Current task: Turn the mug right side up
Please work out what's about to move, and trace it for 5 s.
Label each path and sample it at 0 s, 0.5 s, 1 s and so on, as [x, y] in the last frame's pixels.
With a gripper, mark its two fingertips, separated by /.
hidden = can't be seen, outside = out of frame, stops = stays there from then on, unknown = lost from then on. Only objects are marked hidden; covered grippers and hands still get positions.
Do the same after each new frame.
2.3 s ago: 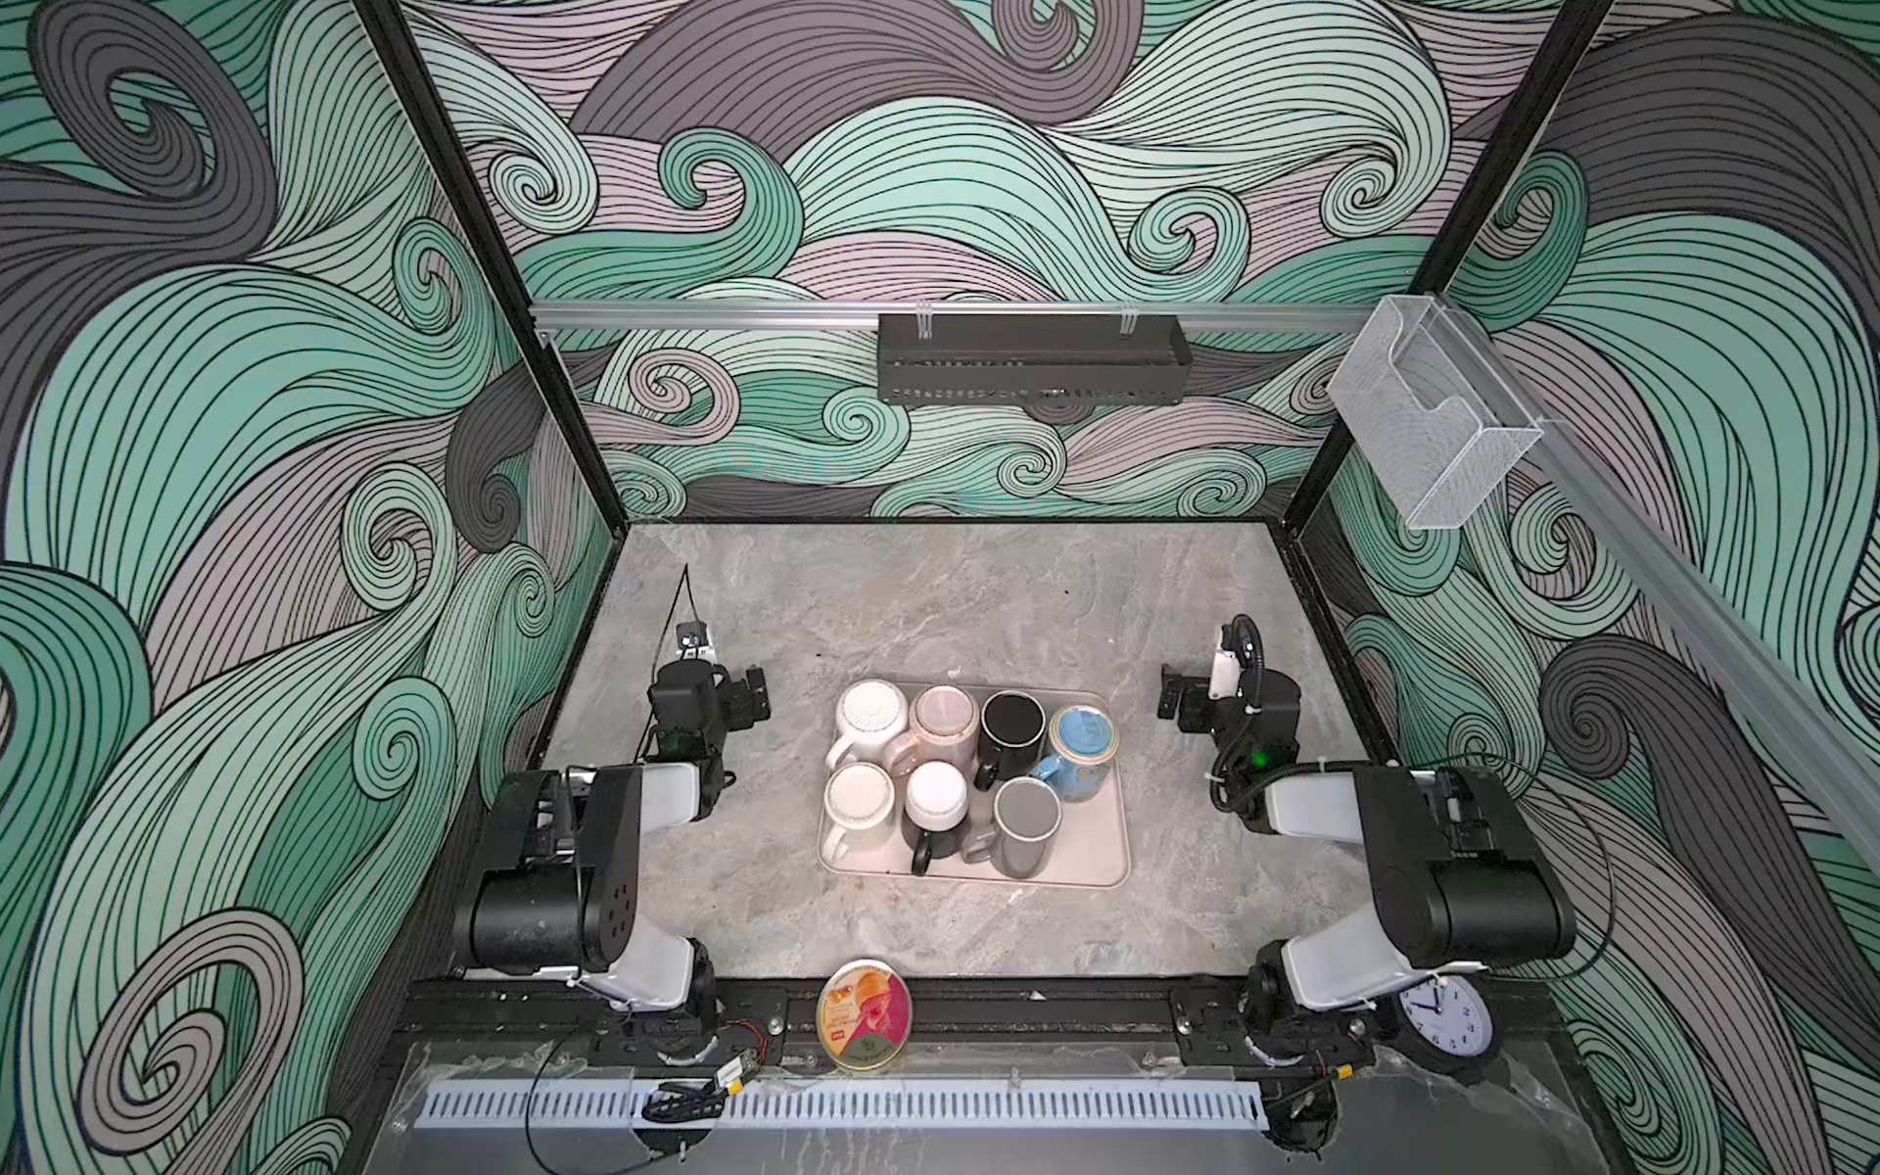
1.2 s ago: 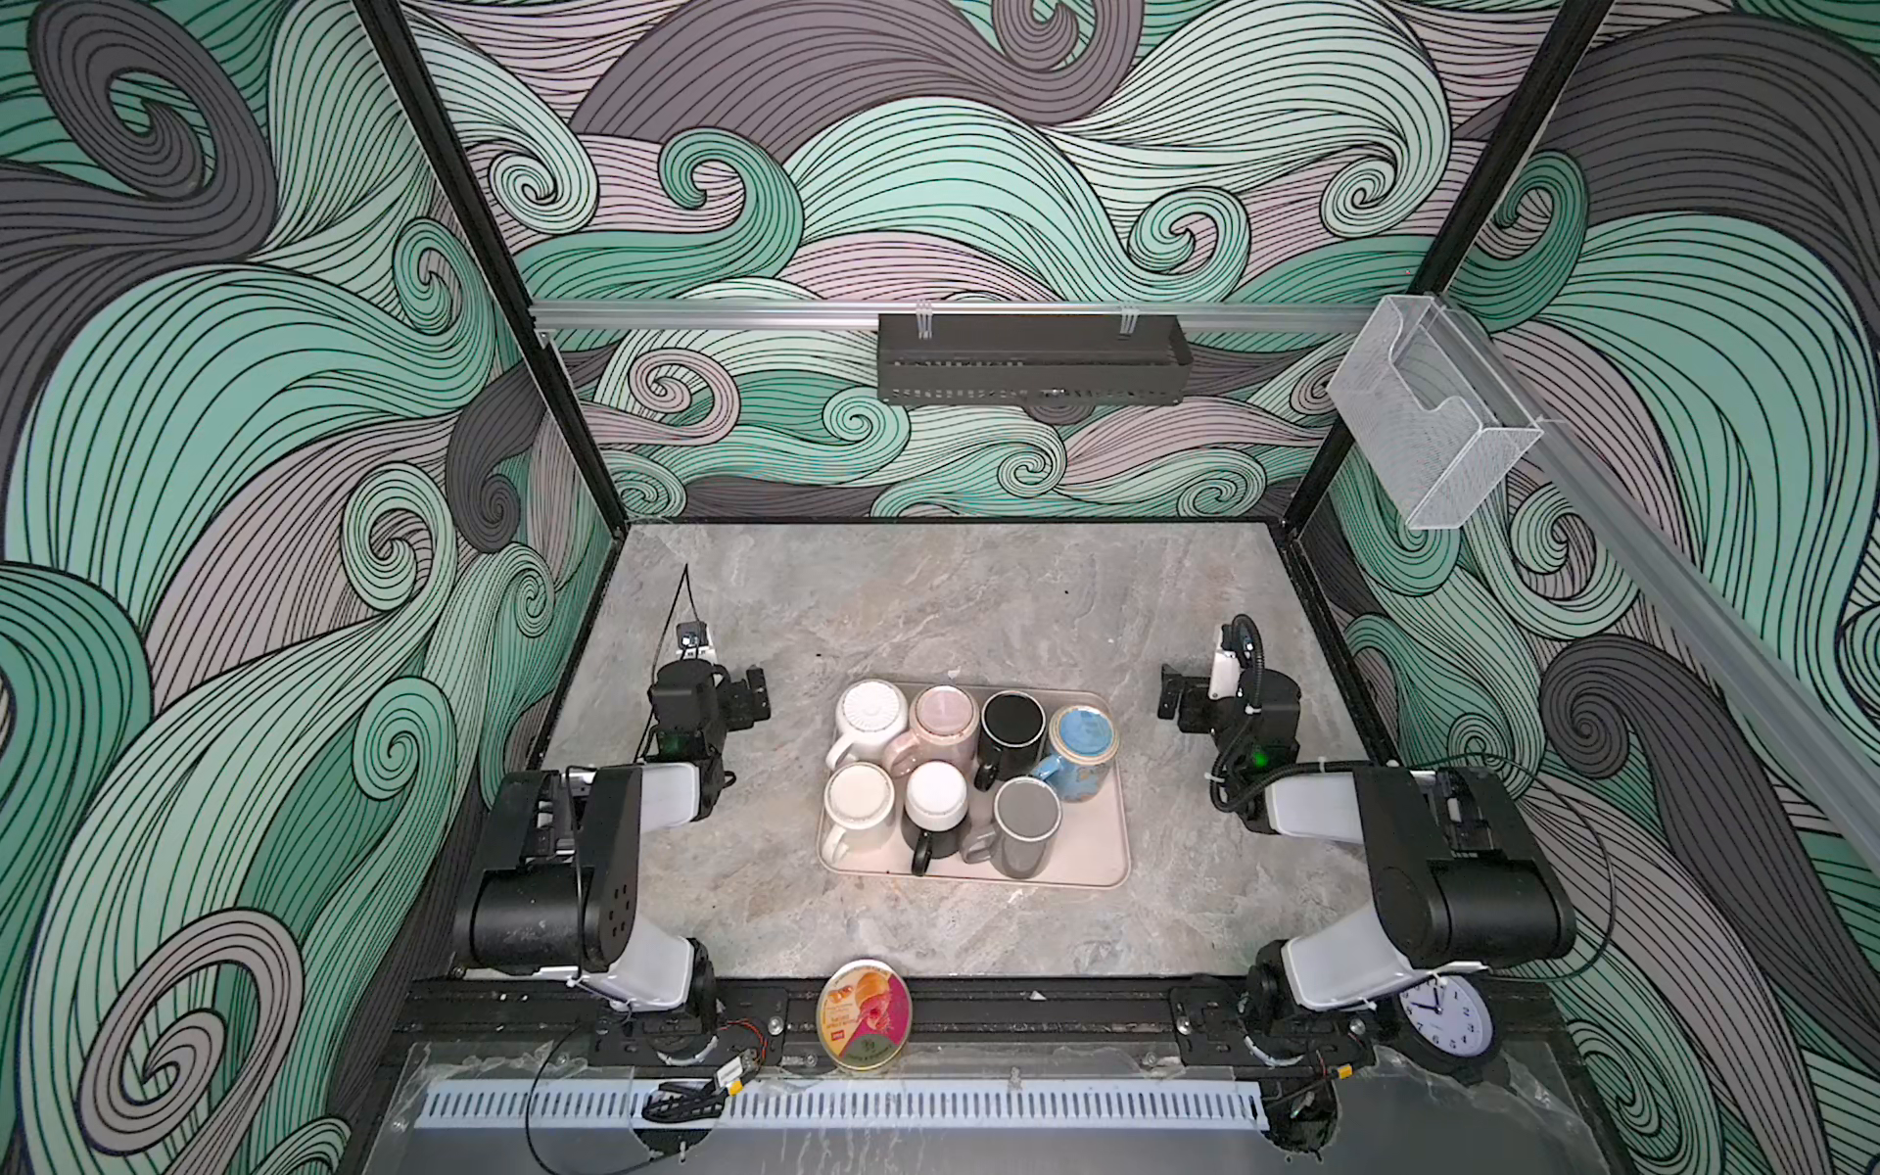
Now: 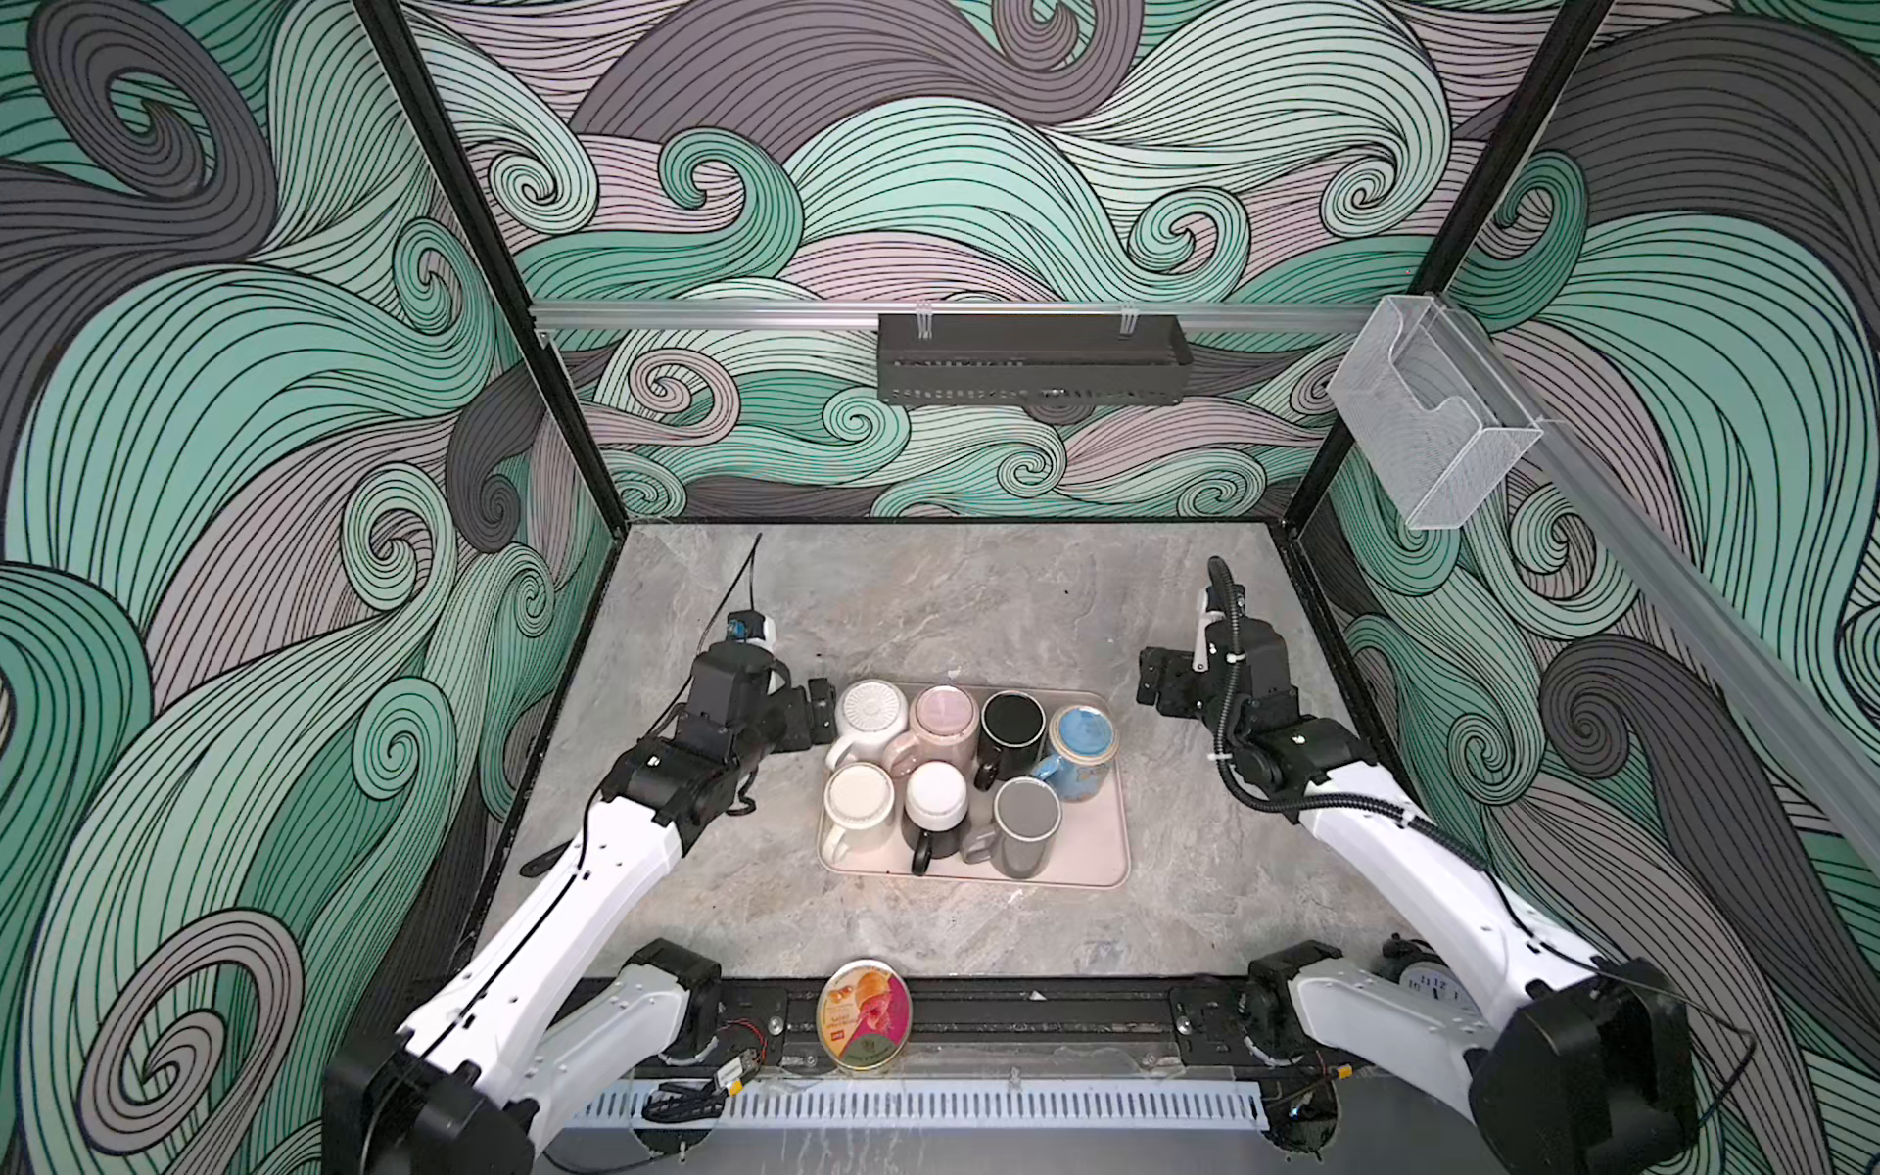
cream mug with red interior: [858, 808] [858, 808] [858, 808] [858, 808] [858, 808] [858, 808] hidden hidden hidden [869, 751] [905, 699]
left gripper: [828, 740]/[826, 693] [835, 822]/[839, 773] [842, 854]/[839, 814] [849, 857]/[834, 830] [849, 856]/[832, 834] [849, 855]/[832, 838] [846, 854]/[833, 840] [844, 853]/[834, 842] [843, 845]/[834, 836] [857, 811]/[848, 800] [896, 760]/[888, 748]
right gripper: [1143, 702]/[1146, 658] [1118, 730]/[1117, 683] [1102, 745]/[1099, 698] [1091, 753]/[1088, 706] [1087, 754]/[1084, 707] [1084, 755]/[1081, 708] [1081, 755]/[1078, 708] [1079, 755]/[1076, 708] [1077, 756]/[1074, 709] [1073, 758]/[1070, 709] [1072, 742]/[1050, 689]

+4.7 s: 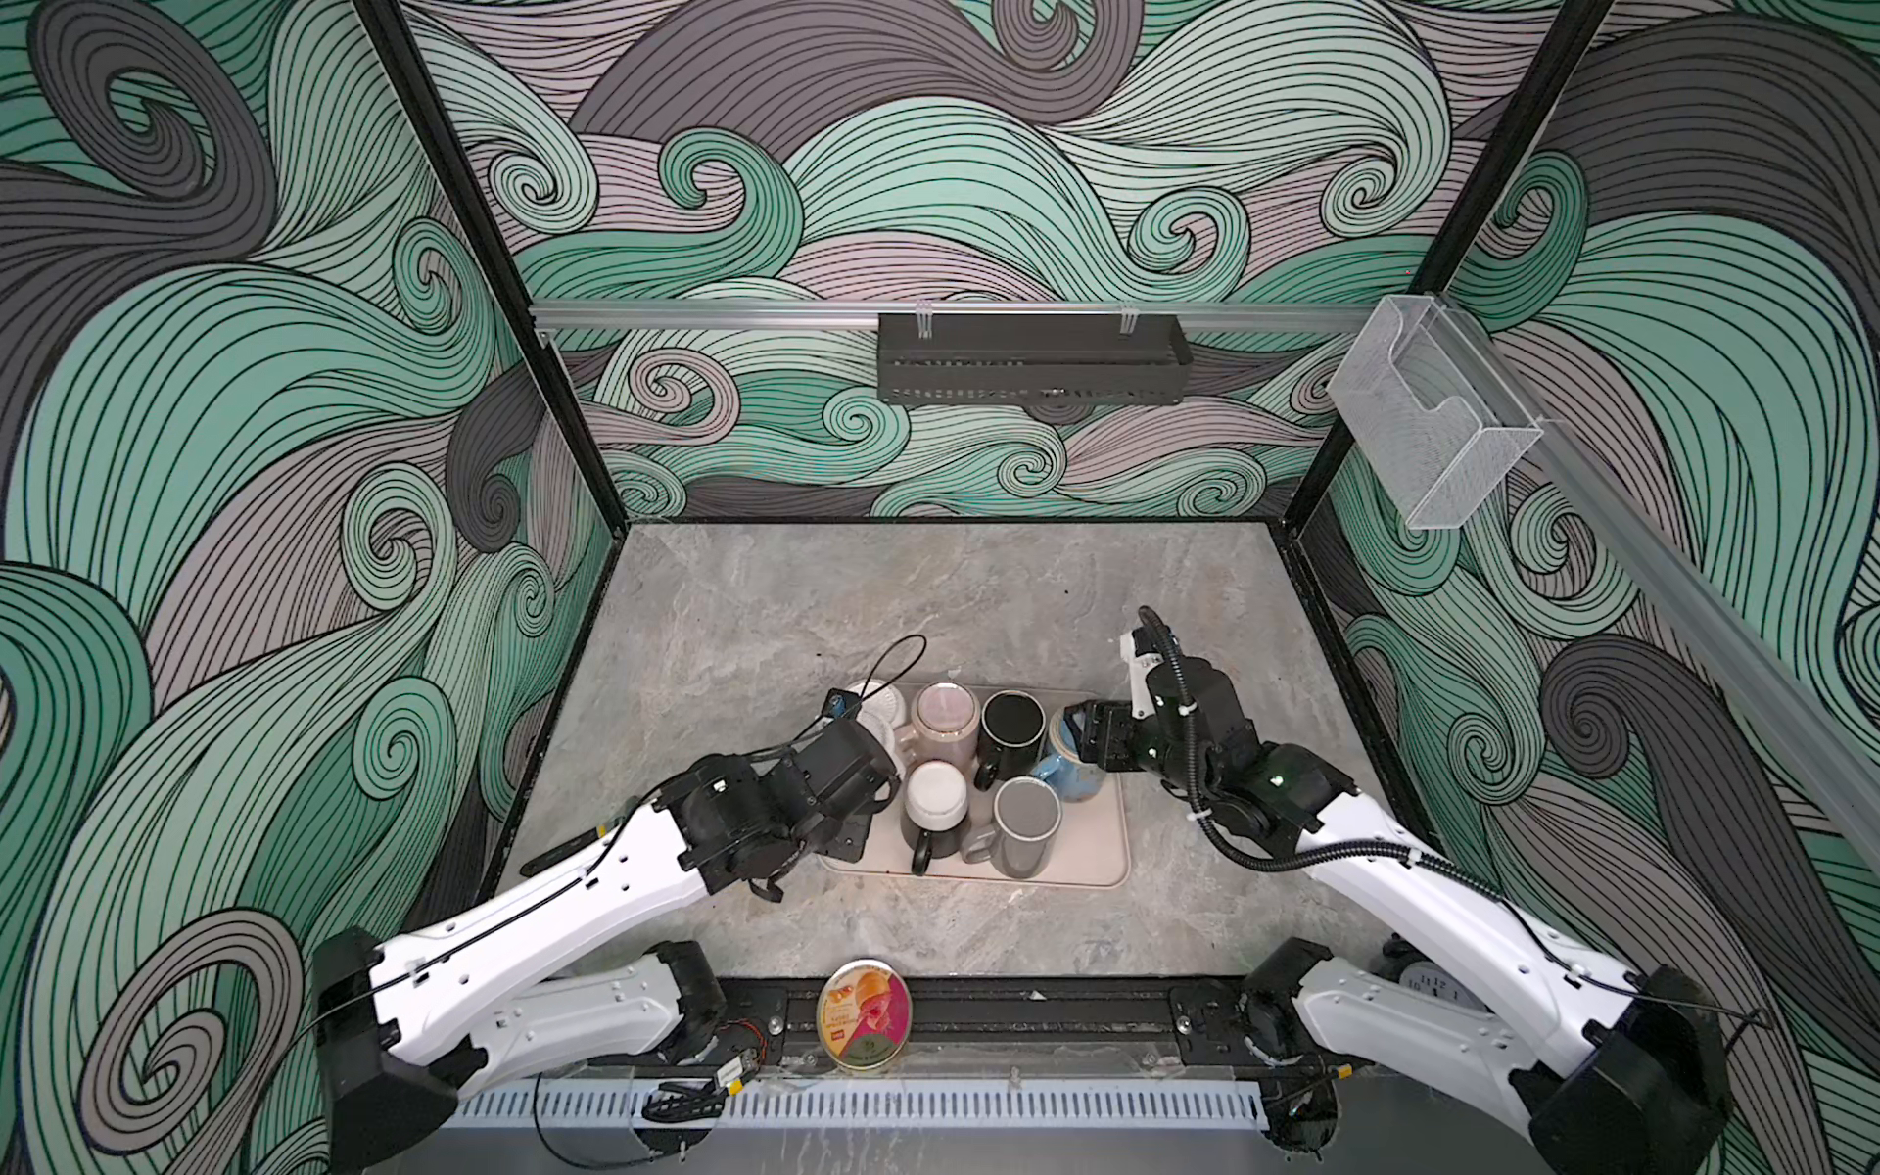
cream mug with red interior: [875, 728] [925, 679] [934, 630] [955, 609] [971, 603] [965, 590] [950, 588] [939, 605] [994, 610] [1065, 612] [1137, 614]
left gripper: [866, 793]/[858, 781] [916, 737]/[908, 726] [935, 689]/[929, 677] [961, 666]/[955, 654] [975, 659]/[969, 647] [971, 646]/[965, 634] [945, 652]/[939, 632] [899, 689]/[893, 646] [888, 712]/[884, 664] [886, 732]/[884, 683] [884, 752]/[884, 702]
right gripper: [1072, 758]/[1069, 708] [1072, 731]/[1037, 676] [1053, 715]/[1010, 667] [1039, 706]/[992, 662] [1022, 694]/[974, 651] [996, 665]/[963, 633] [973, 643]/[961, 627] [960, 651]/[953, 638] [1007, 651]/[1004, 639] [1069, 650]/[1069, 637] [1131, 649]/[1134, 634]

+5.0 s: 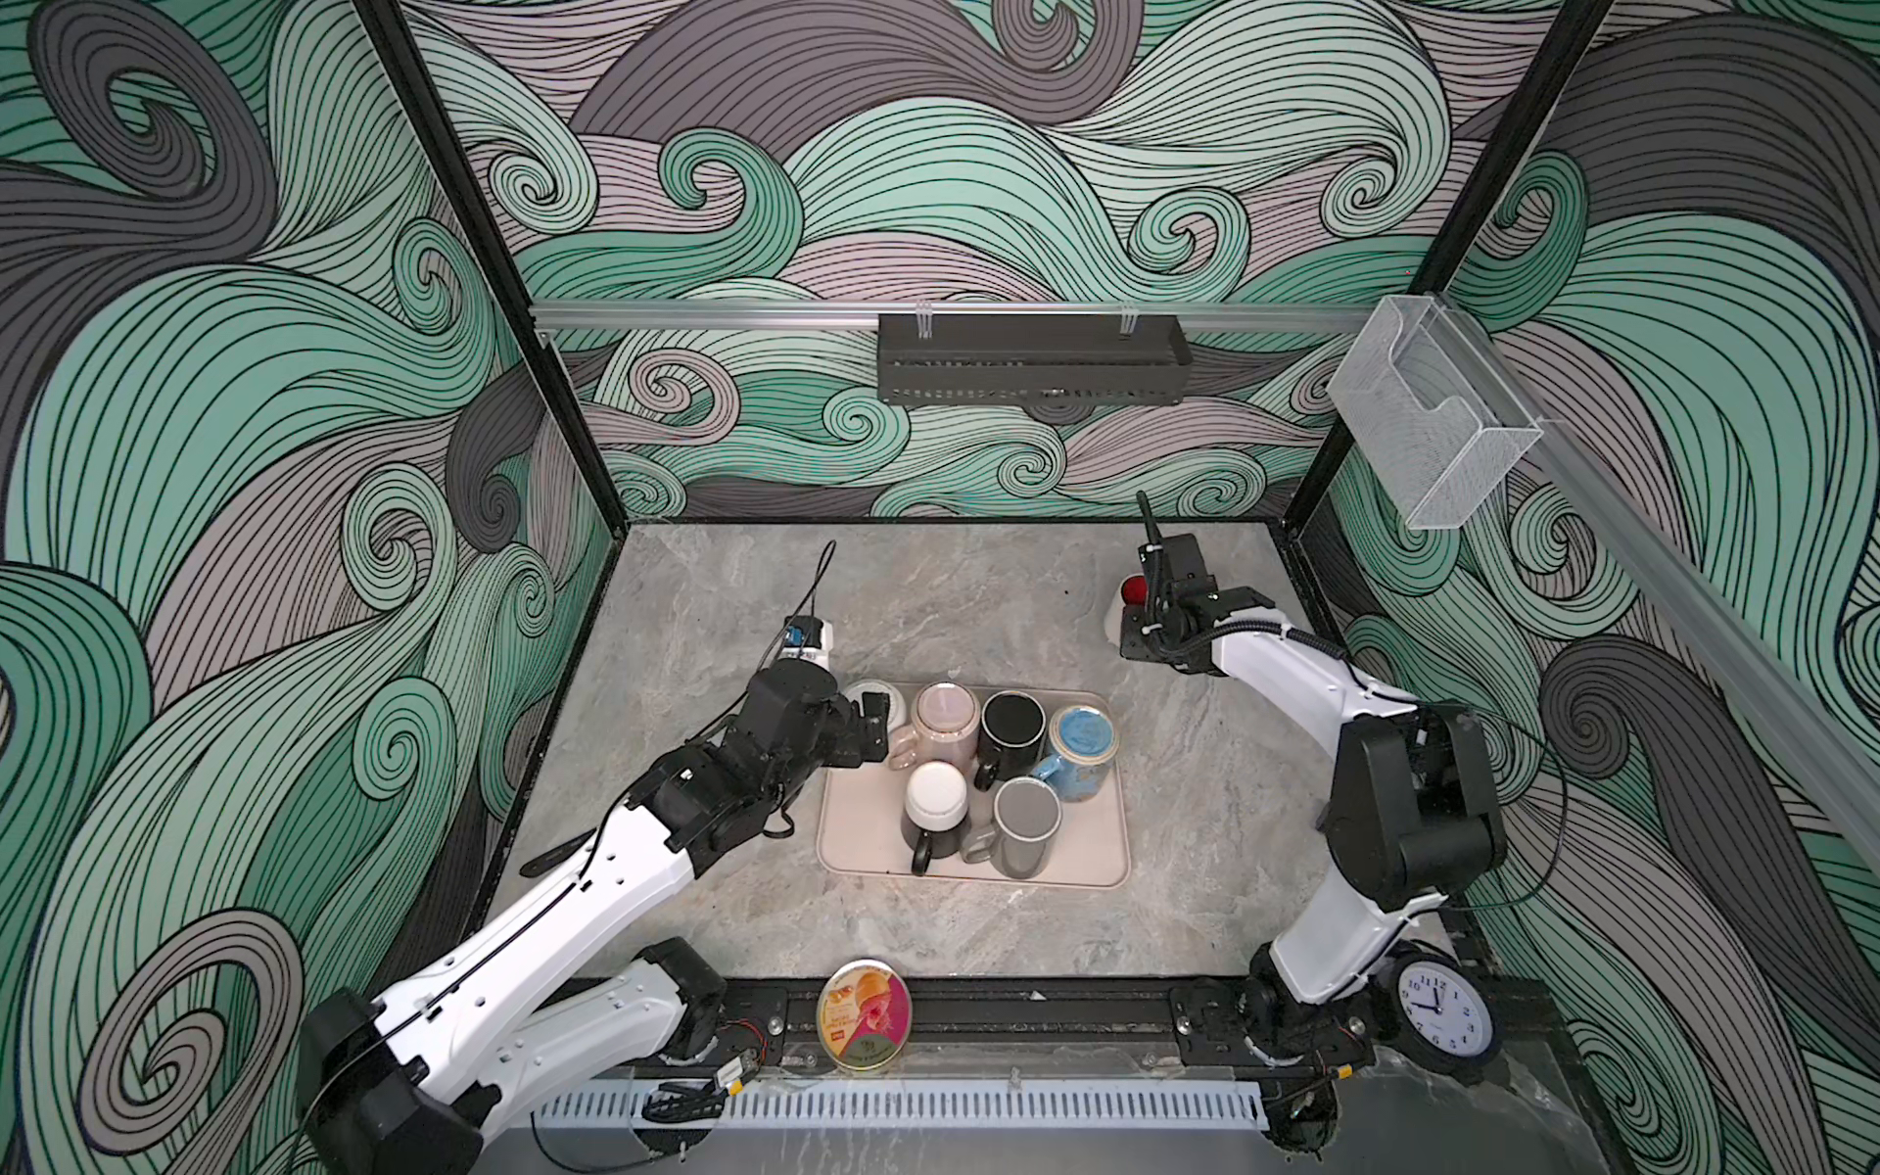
left gripper: [884, 752]/[884, 702] [889, 759]/[889, 711] [893, 767]/[893, 720] [896, 770]/[896, 723] [896, 770]/[896, 723] [887, 764]/[886, 717] [859, 743]/[856, 696] [855, 742]/[852, 699] [858, 751]/[852, 710] [861, 759]/[852, 720] [859, 762]/[848, 726]
right gripper: [1131, 649]/[1134, 634] [1132, 654]/[1140, 643] [1134, 658]/[1146, 652] [1134, 661]/[1146, 655] [1134, 667]/[1148, 658] [1133, 670]/[1140, 637] [1111, 667]/[1110, 622] [1088, 707]/[1085, 657] [1077, 716]/[1075, 666] [1067, 722]/[1064, 672] [1057, 720]/[1054, 671]

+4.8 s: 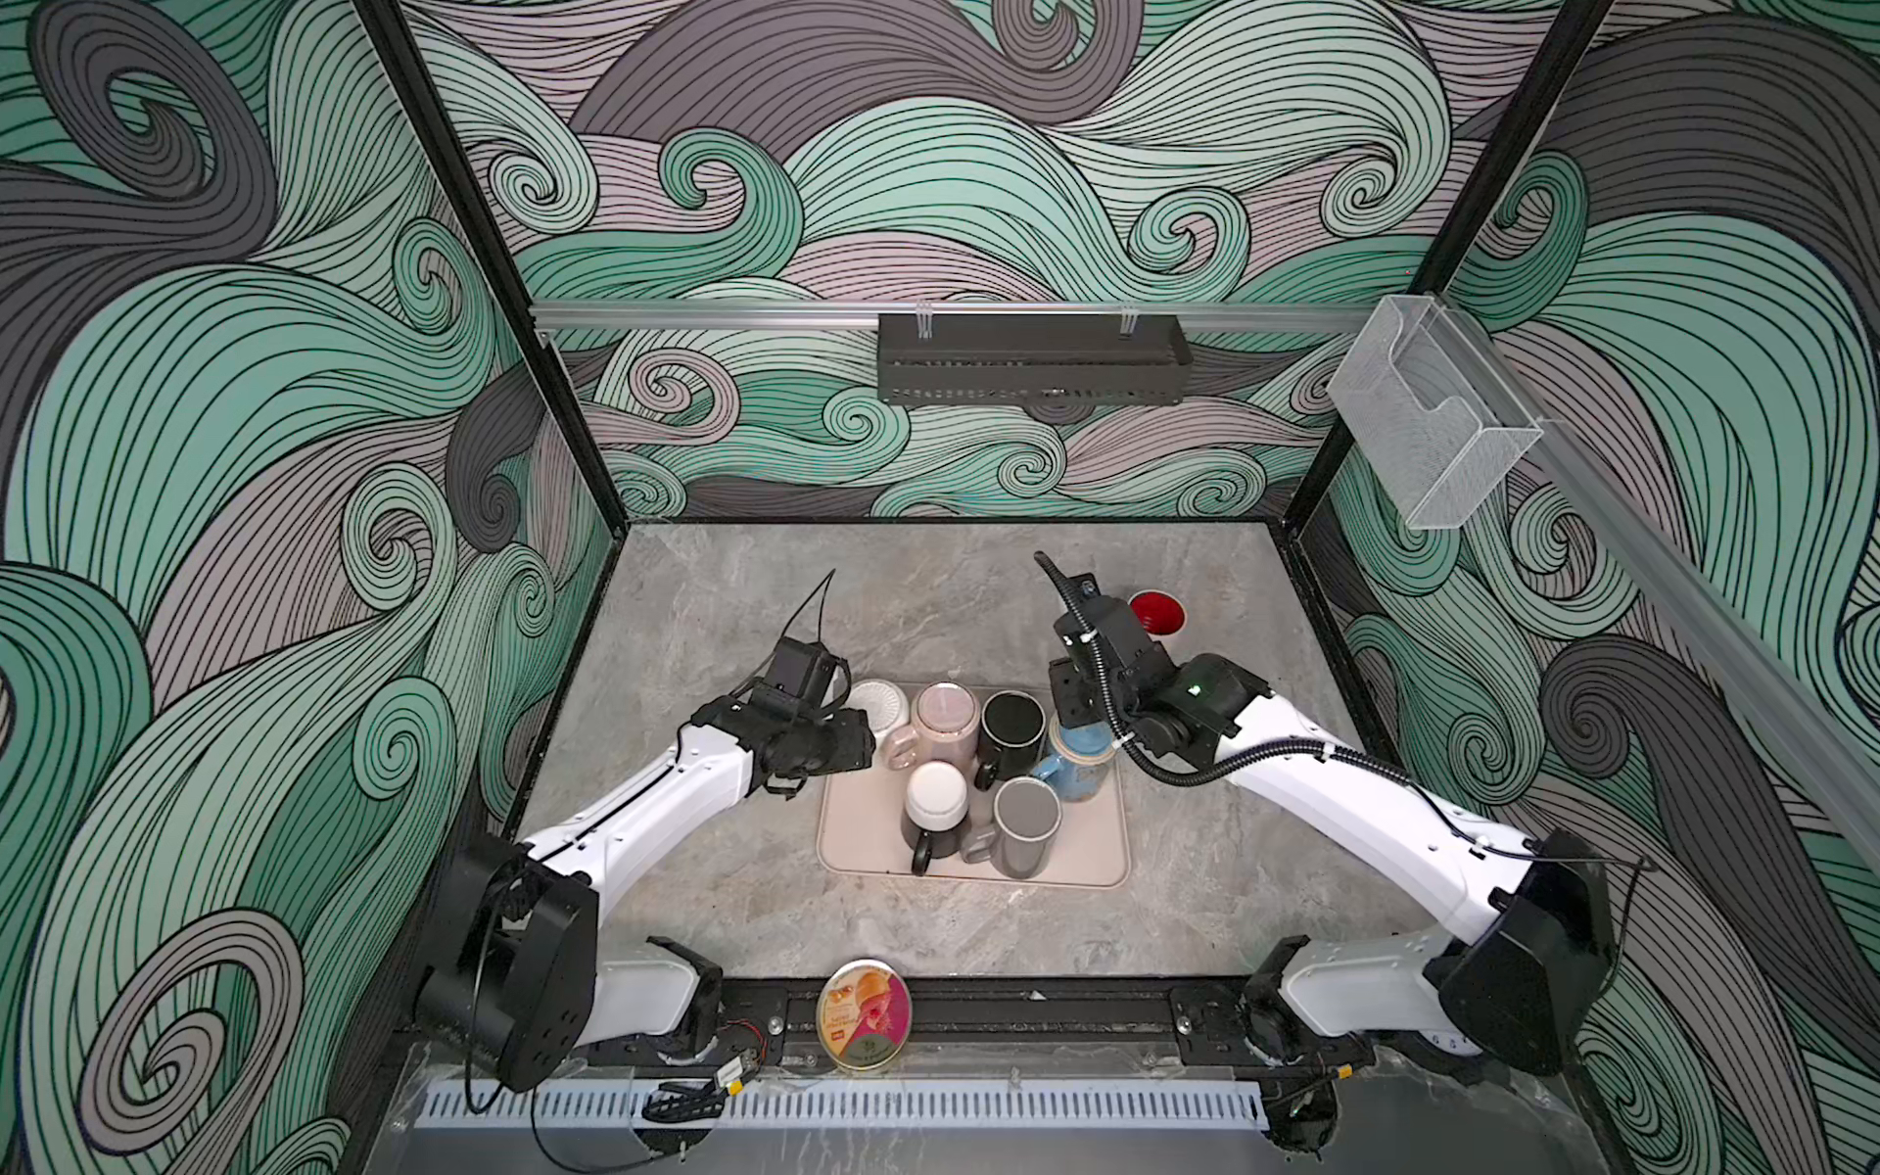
white mug: [869, 720] [873, 717] [875, 714] [874, 709] [873, 705] [873, 704] [873, 702] [869, 697] [868, 692] [864, 682] [856, 654]
left gripper: [861, 761]/[852, 723] [858, 764]/[843, 731] [858, 761]/[840, 731] [859, 755]/[845, 734] [861, 749]/[849, 737] [859, 746]/[849, 736] [858, 744]/[849, 735] [858, 740]/[849, 731] [859, 737]/[850, 728] [857, 730]/[848, 721] [854, 708]/[845, 699]
right gripper: [1061, 720]/[1057, 670] [1052, 720]/[1049, 673] [1046, 723]/[1043, 676] [1044, 727]/[1040, 680] [1043, 731]/[1037, 684] [1043, 733]/[1037, 686] [1043, 734]/[1037, 687] [1041, 734]/[1035, 687] [1040, 734]/[1034, 687] [1037, 733]/[1032, 686] [1025, 733]/[1015, 684]

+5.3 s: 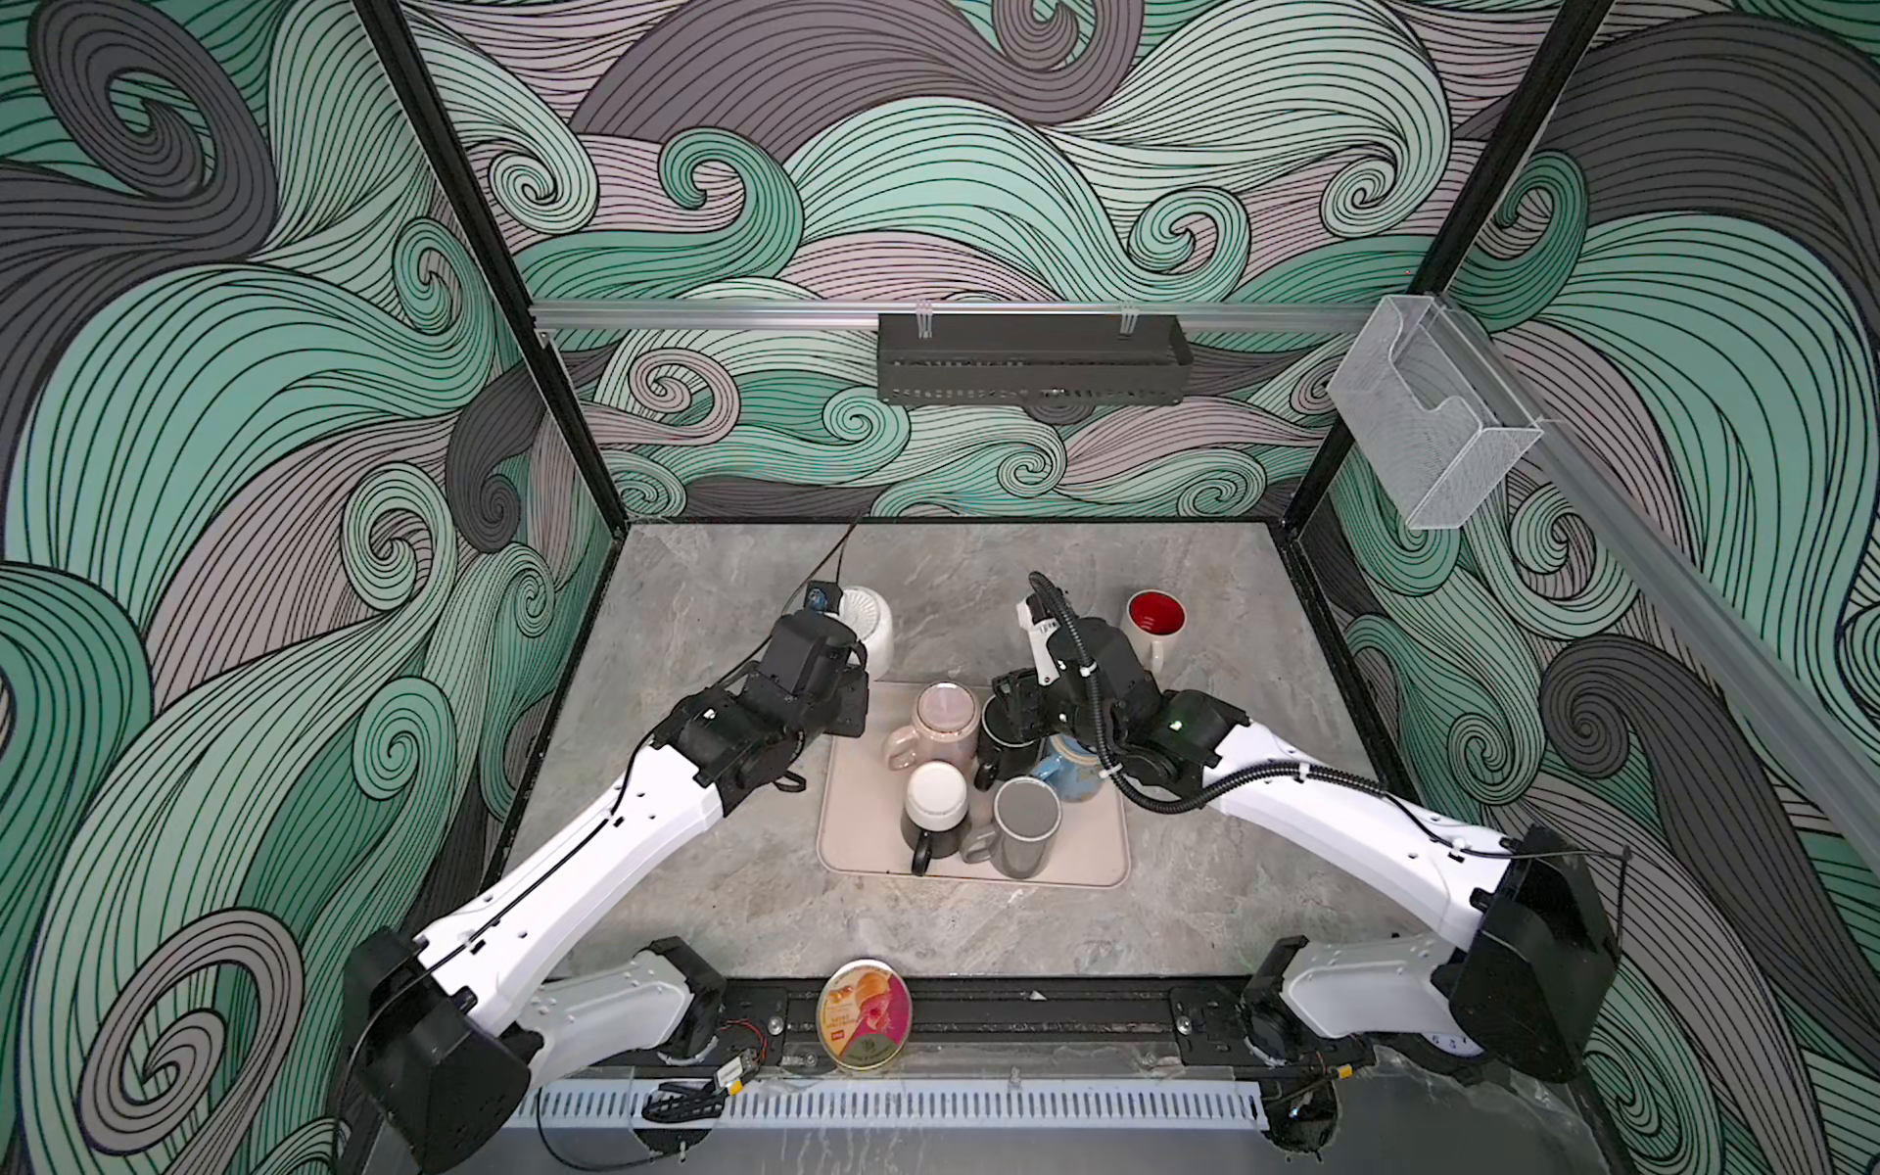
white mug: [858, 632] [890, 593] [907, 578] [906, 568] [909, 569] [915, 567] [916, 556] [913, 546] [920, 558] [1000, 556] [1055, 556]
left gripper: [858, 690]/[849, 681] [887, 649]/[878, 637] [905, 630]/[896, 618] [907, 623]/[898, 611] [911, 623]/[903, 611] [915, 623]/[907, 611] [916, 612]/[907, 601] [913, 605]/[905, 593] [896, 679]/[905, 623] [896, 710]/[901, 661] [896, 728]/[899, 684]
right gripper: [1010, 734]/[996, 684] [967, 723]/[925, 676] [948, 707]/[900, 658] [945, 701]/[900, 648] [950, 696]/[910, 642] [958, 677]/[920, 622] [945, 641]/[922, 604] [928, 614]/[920, 596] [928, 614]/[920, 602] [1005, 616]/[1000, 600] [1055, 615]/[1055, 598]

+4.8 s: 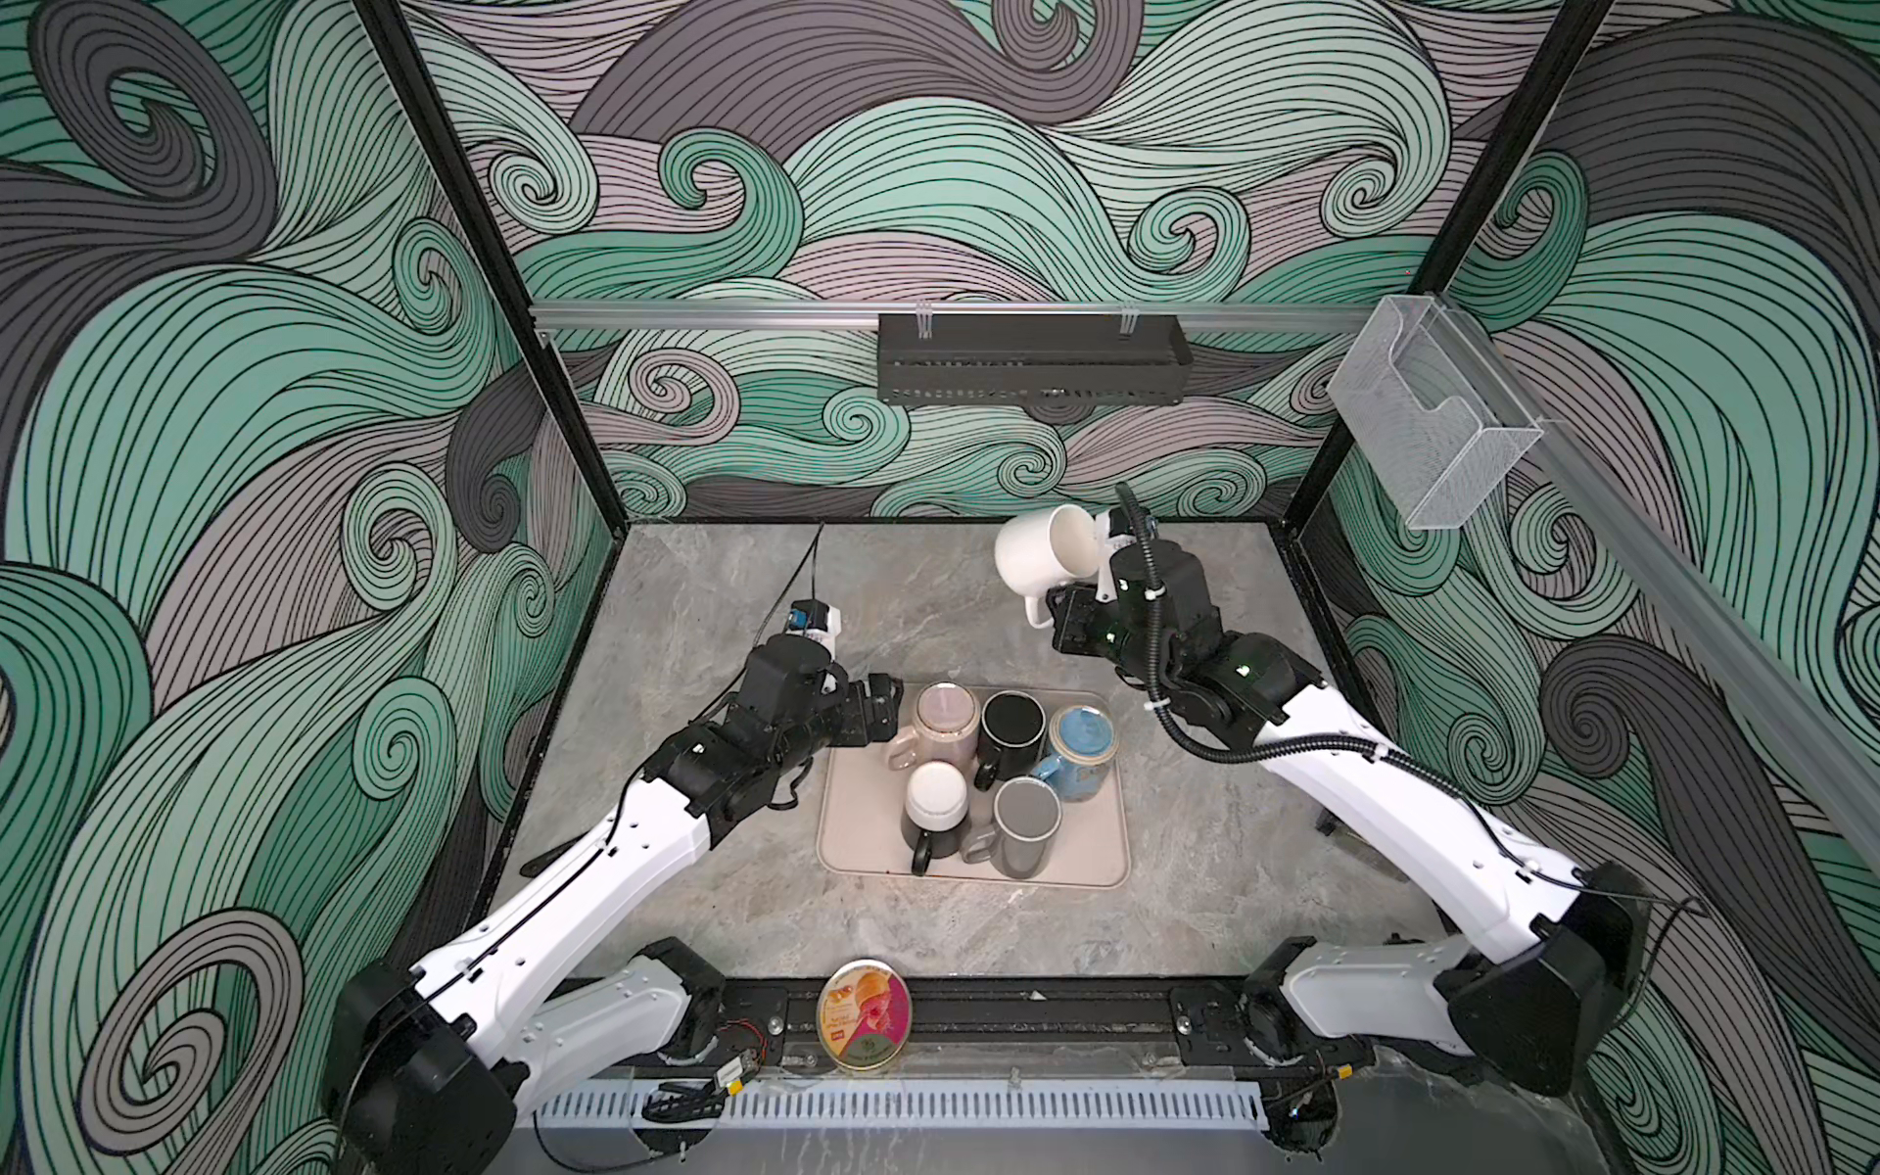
white mug: [1049, 555] [1063, 558] [1072, 582] [1079, 599] [1086, 616] [1090, 626] [1090, 626] [1090, 626] hidden [1090, 626] [1090, 626]
left gripper: [896, 728]/[899, 684] [896, 728]/[899, 684] [896, 734]/[899, 690] [897, 737]/[900, 693] [898, 739]/[901, 695] [899, 740]/[902, 696] [899, 740]/[902, 696] [896, 745]/[899, 699] [884, 772]/[890, 725] [884, 821]/[889, 774] [912, 860]/[907, 822]
right gripper: [1052, 617]/[1049, 599] [1061, 611]/[1063, 596] [1069, 626]/[1075, 614] [1076, 640]/[1084, 631] [1083, 654]/[1094, 649] [1087, 661]/[1099, 658] [1078, 664]/[1104, 655] [1076, 649]/[1092, 621] [1054, 667]/[1057, 623] [1002, 741]/[1004, 694] [992, 777]/[991, 730]

